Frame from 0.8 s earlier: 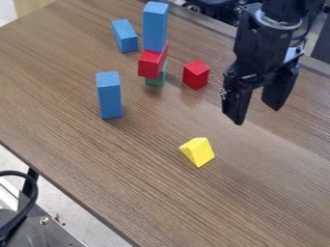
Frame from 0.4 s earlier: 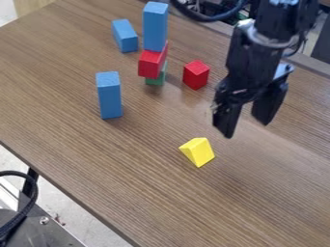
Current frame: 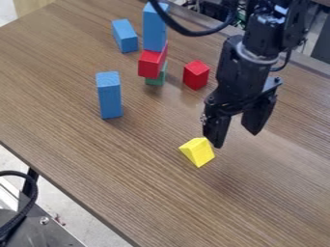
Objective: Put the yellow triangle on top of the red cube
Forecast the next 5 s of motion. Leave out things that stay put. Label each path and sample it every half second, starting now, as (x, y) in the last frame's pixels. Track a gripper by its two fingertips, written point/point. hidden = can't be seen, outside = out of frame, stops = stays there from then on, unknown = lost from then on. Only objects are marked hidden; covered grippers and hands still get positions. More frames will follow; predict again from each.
yellow triangular block: (197, 152) (197, 152) (196, 153) (195, 153) (198, 147) (208, 120) (217, 66) (215, 41) (204, 51) (203, 54) (200, 58)
black robot gripper: (218, 147)/(254, 134) (206, 150)/(239, 137) (193, 152)/(223, 140) (180, 155)/(208, 143) (185, 148)/(207, 138) (197, 119)/(218, 109) (206, 65)/(225, 56) (205, 40)/(223, 31) (195, 49)/(212, 42) (194, 53)/(211, 46) (191, 56)/(208, 50)

